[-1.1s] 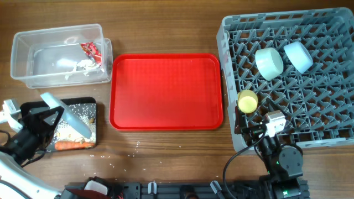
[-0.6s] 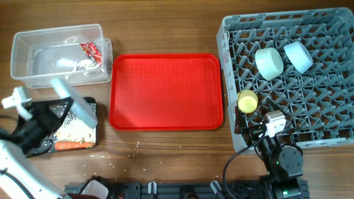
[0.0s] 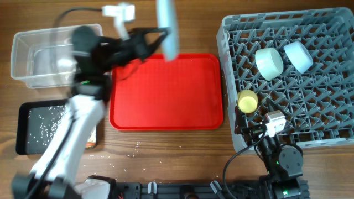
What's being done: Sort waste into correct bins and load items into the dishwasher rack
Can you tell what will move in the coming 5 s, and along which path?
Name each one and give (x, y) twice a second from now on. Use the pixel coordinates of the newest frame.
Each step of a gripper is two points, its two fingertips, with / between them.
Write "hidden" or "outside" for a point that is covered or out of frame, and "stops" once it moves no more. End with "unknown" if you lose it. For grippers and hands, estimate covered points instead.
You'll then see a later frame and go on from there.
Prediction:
light blue plate: (167, 28) (218, 42) (223, 52) (231, 43) (234, 50) (241, 54) (244, 53) stops
robot's left gripper: (165, 30)/(165, 30) (227, 41)/(227, 41) (225, 43)/(226, 43) (232, 37)/(232, 37) (236, 41)/(236, 41) (217, 56)/(230, 47) (121, 79)/(144, 67) (87, 101)/(120, 98) (100, 96)/(132, 104) (106, 109)/(134, 116) (107, 109)/(135, 116)

